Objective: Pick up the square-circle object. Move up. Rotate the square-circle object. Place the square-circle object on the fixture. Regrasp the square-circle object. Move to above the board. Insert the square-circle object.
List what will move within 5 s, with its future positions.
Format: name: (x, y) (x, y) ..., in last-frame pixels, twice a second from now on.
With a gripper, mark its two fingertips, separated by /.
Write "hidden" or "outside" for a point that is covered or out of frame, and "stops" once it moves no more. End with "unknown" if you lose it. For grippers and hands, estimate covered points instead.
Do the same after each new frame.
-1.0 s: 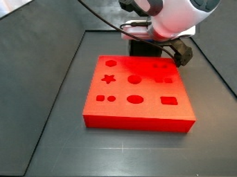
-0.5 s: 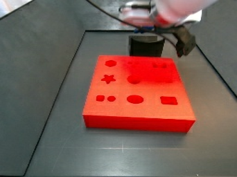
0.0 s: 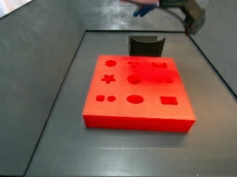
blue square-circle peg: (149, 6) hidden hidden hidden hidden hidden hidden (112, 19) (115, 50) (112, 67) (110, 78)
gripper: (150, 9)/(140, 9) outside outside outside outside outside outside (126, 20)/(104, 20) (126, 56)/(107, 56) (123, 66)/(104, 66) (121, 77)/(103, 77)

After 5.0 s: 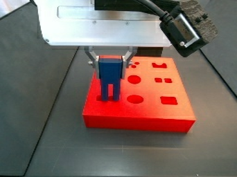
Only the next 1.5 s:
blue square-circle peg: (110, 78) (106, 78) (102, 78) (111, 86)
gripper: (121, 77)/(103, 77) (117, 77)/(98, 77) (113, 77)/(95, 77) (122, 85)/(104, 85)

